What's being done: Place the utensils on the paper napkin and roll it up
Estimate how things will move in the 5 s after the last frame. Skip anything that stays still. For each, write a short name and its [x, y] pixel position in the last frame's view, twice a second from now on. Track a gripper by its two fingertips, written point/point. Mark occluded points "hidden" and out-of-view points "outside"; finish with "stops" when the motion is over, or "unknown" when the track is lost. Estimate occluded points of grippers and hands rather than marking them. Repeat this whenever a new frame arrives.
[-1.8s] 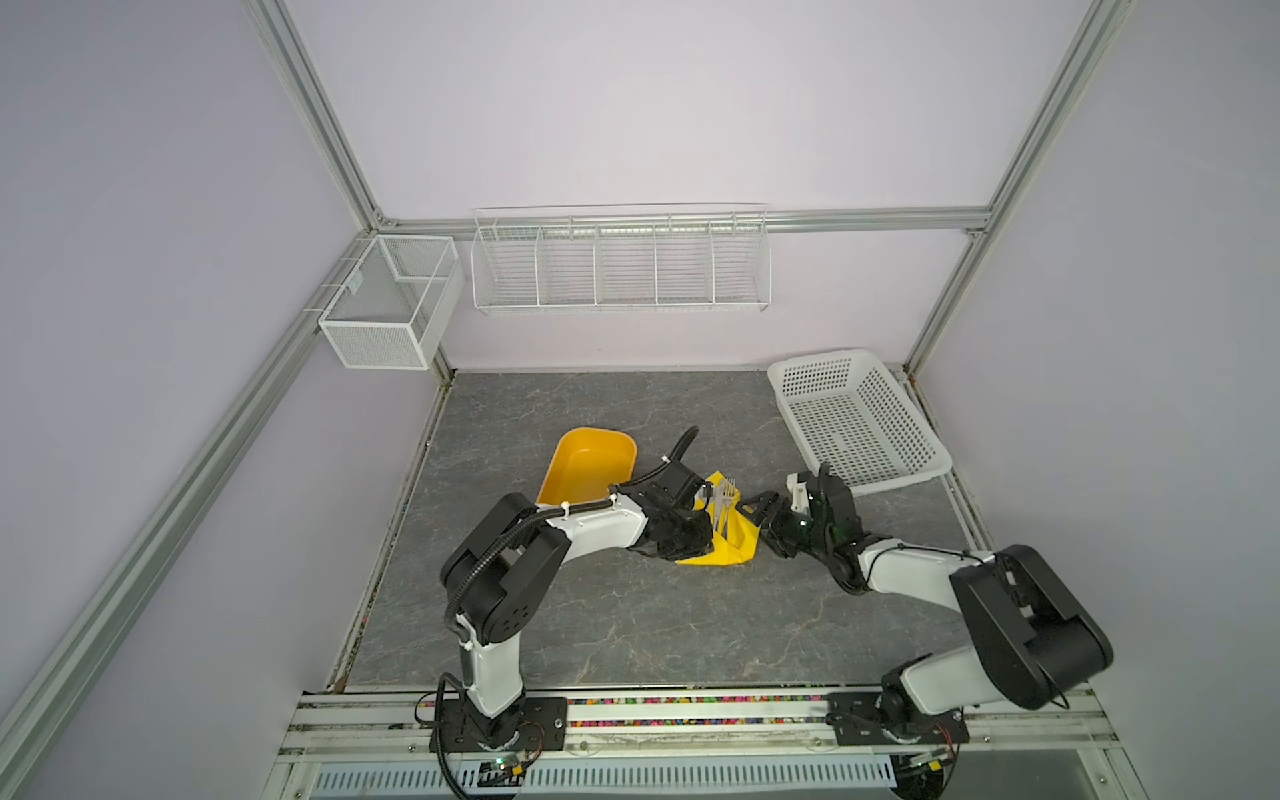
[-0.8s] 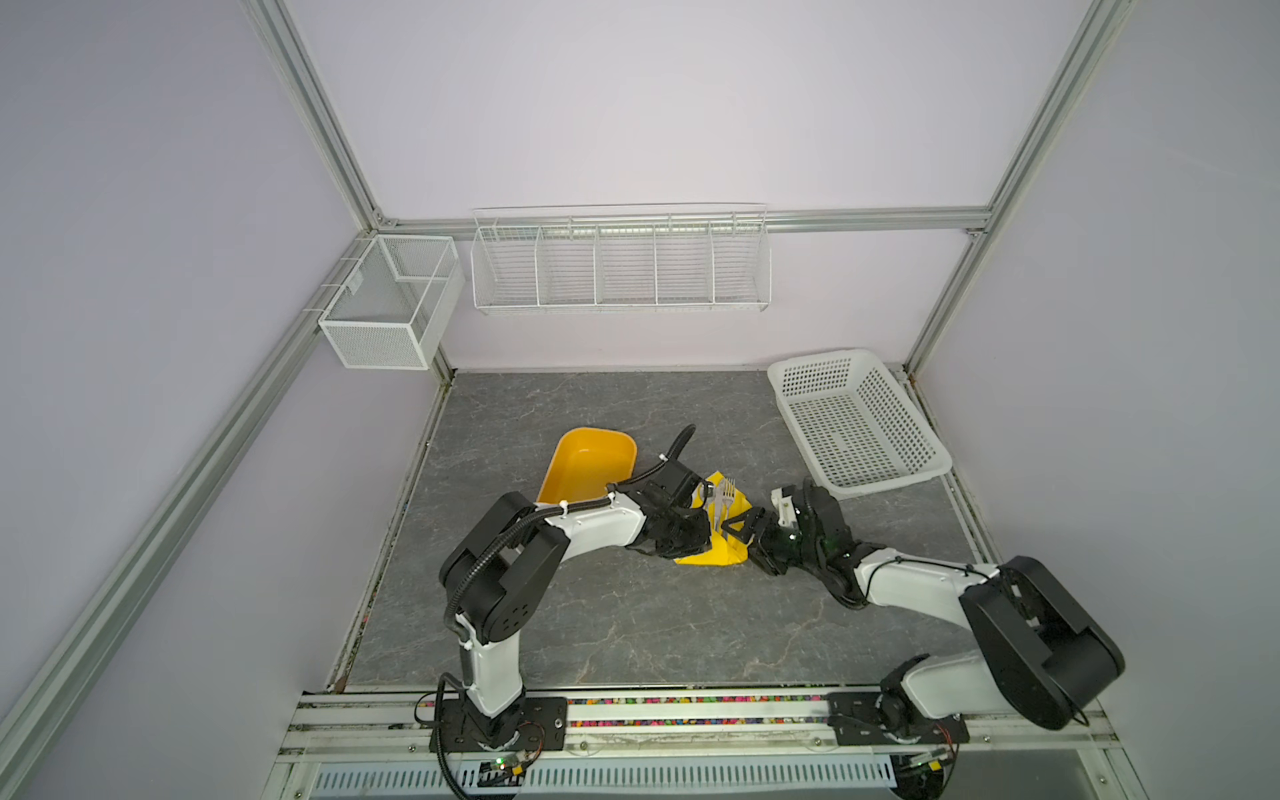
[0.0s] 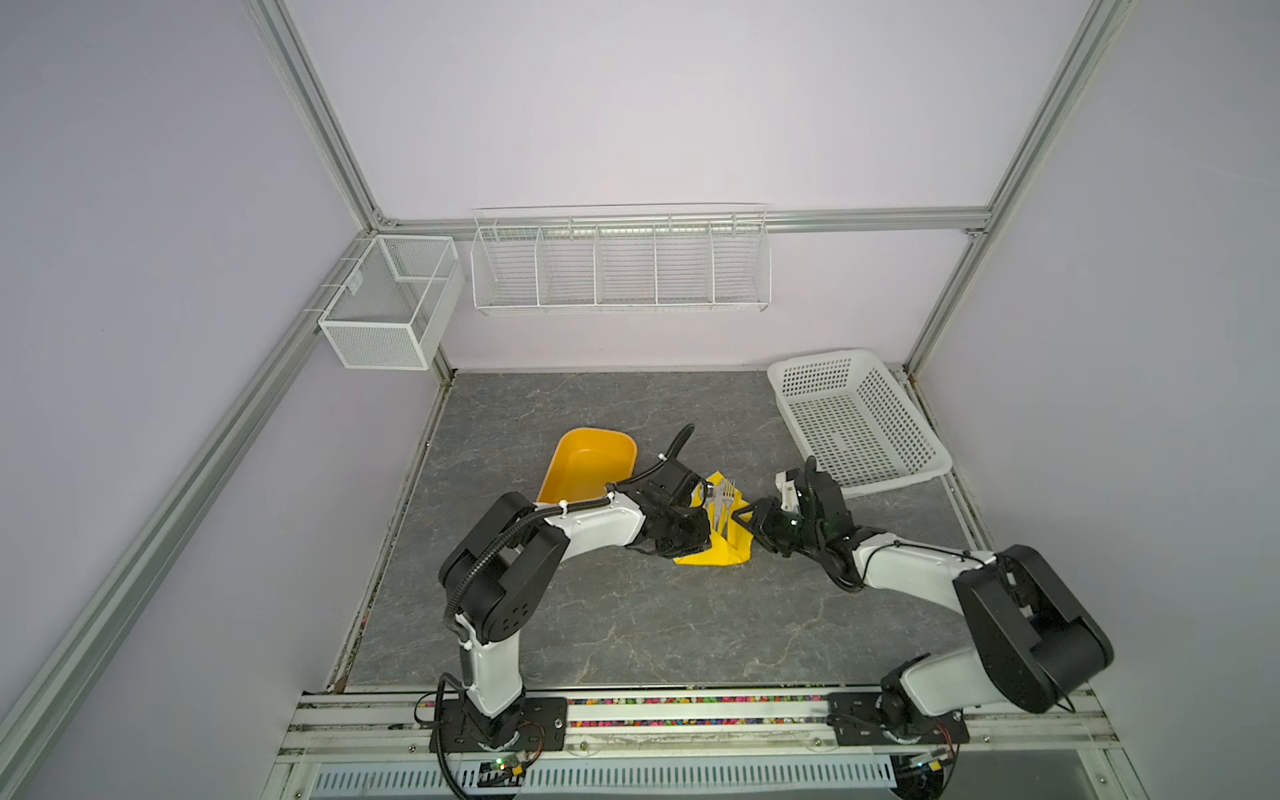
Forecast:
left gripper: [708, 542]/[710, 536] [706, 540]/[708, 534] [692, 524]/[694, 516] [694, 507]/[709, 493] [692, 512]/[714, 492] [686, 524]/[708, 506] [688, 526]/[702, 516] stops
right gripper: [732, 516]/[752, 534] [716, 520]/[738, 540] [702, 524]/[720, 538] [695, 526]/[712, 538] [694, 530]/[708, 540] [694, 530]/[708, 540] [694, 532]/[708, 542] [722, 540]/[730, 546] [718, 554]/[724, 560] stops

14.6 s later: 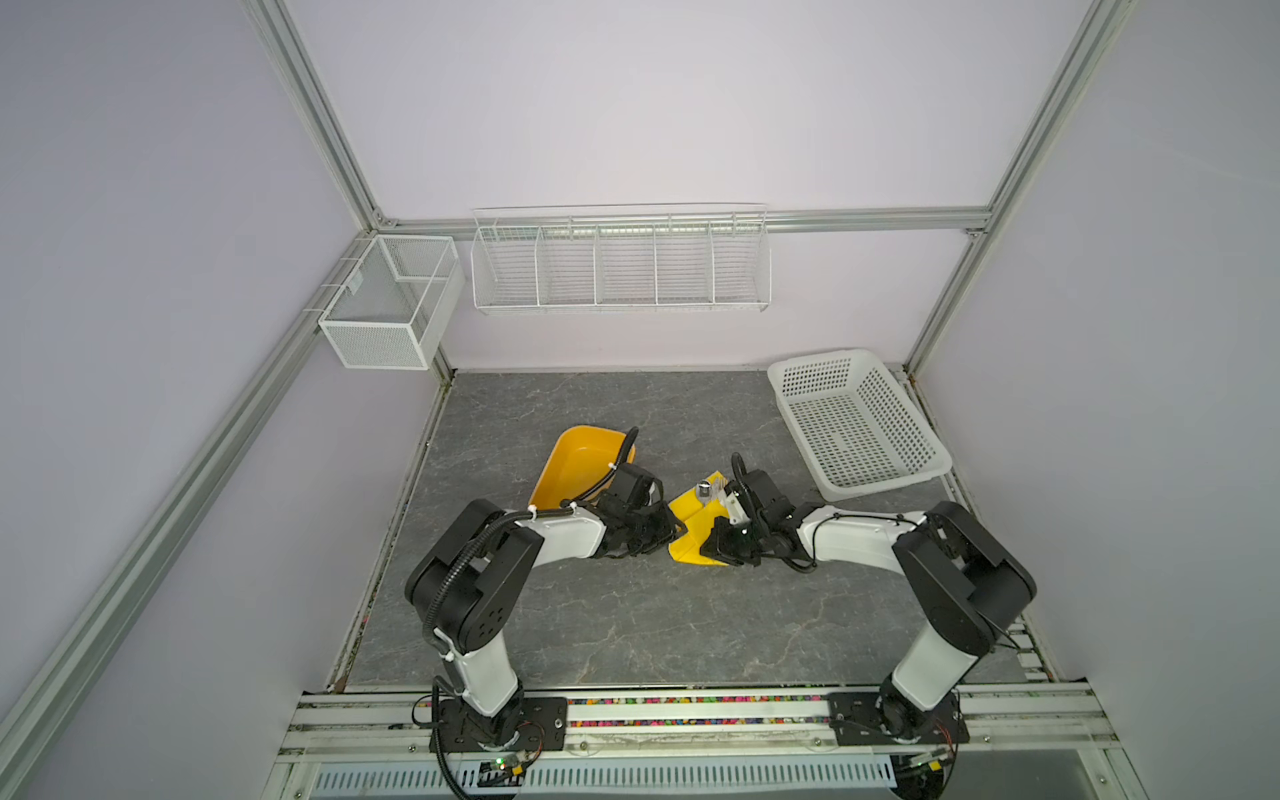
left gripper: [676, 538]/[688, 528] [677, 532]/[687, 524] [683, 529]/[691, 521] [686, 534]/[693, 526] [684, 534]/[690, 526] [682, 536]/[688, 528] [683, 532]/[688, 526] [682, 523]/[686, 517] [702, 516]/[706, 510] [704, 516]/[708, 510] [710, 524]/[714, 518]

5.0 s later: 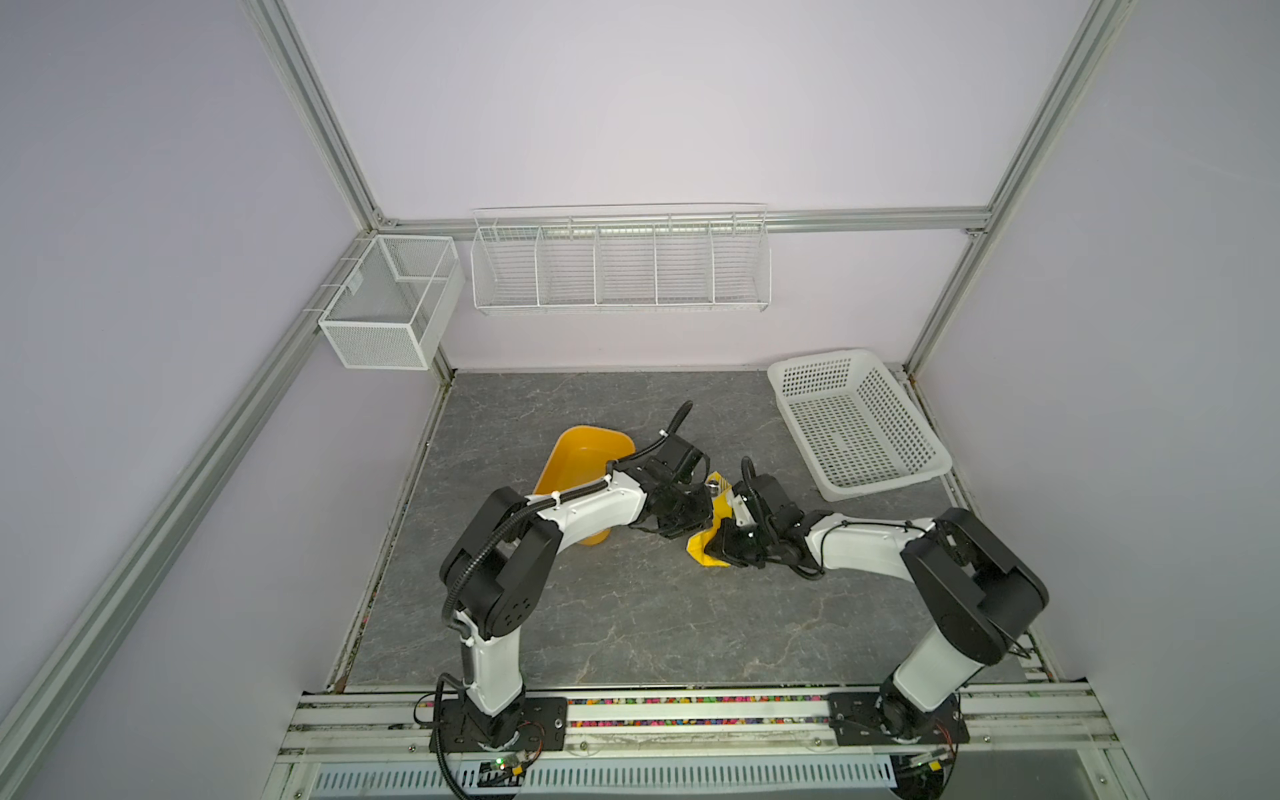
left gripper: [710, 524]/[714, 518] [712, 526]/[716, 520] [714, 524]/[718, 518] [724, 524]/[728, 518] [726, 528]/[730, 522] [728, 528]/[732, 522] [730, 526]/[734, 520] [732, 526]/[736, 520] [734, 526]/[741, 517] [730, 527]/[739, 517] [724, 524]/[728, 518]
right gripper: [704, 550]/[710, 556] [714, 546]/[720, 552] [724, 550]/[730, 556] [722, 550]/[728, 556] [720, 548]/[726, 556] [712, 540]/[730, 556] [719, 533]/[728, 554] [725, 527]/[723, 551] [734, 524]/[722, 547] stops

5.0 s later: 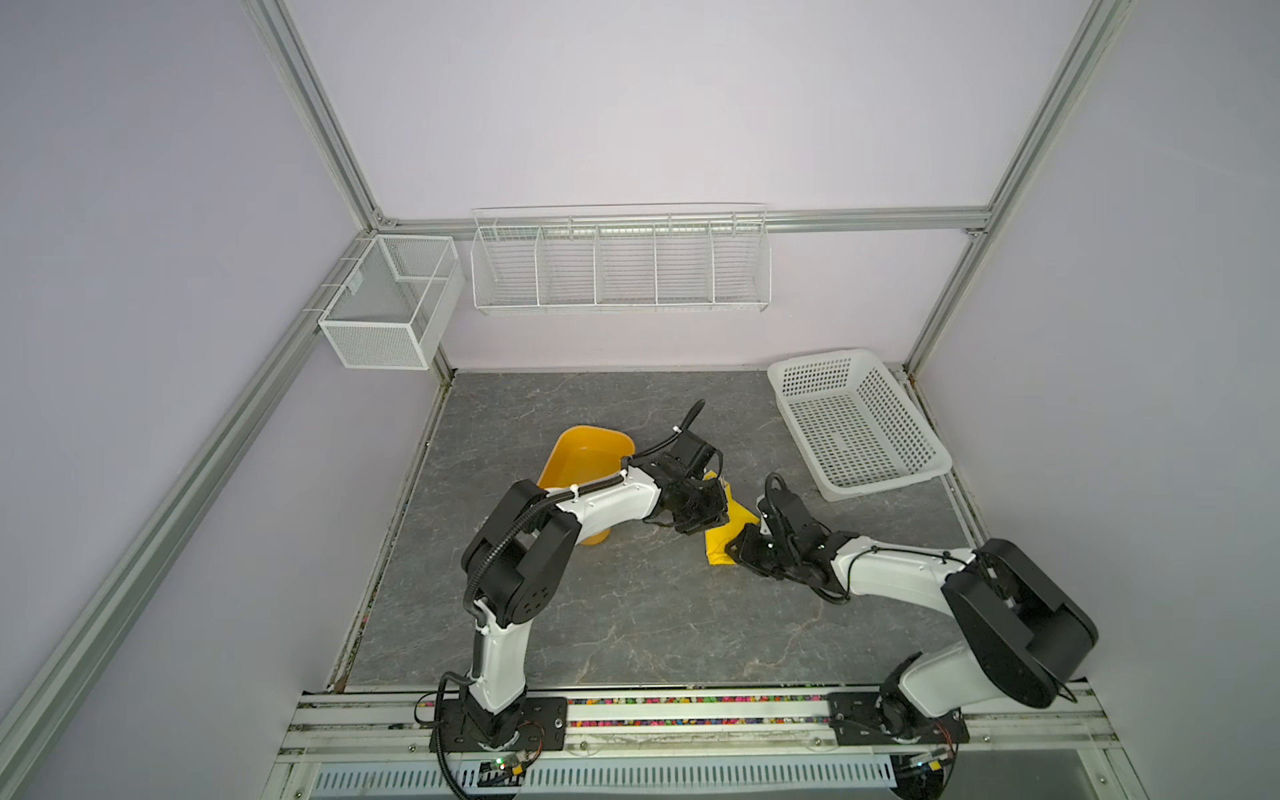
left gripper: [724, 524]/[728, 518] [722, 530]/[727, 524] [720, 536]/[726, 530] [720, 536]/[726, 530] [722, 535]/[726, 529] [722, 535]/[726, 529] [725, 556]/[729, 548] [725, 562]/[729, 554] [727, 562]/[731, 554] [727, 563]/[733, 555] [736, 560]/[742, 552]
right gripper: [744, 528]/[726, 550] [735, 528]/[732, 547] [727, 528]/[738, 544] [729, 527]/[741, 542] [735, 535]/[745, 545] stops

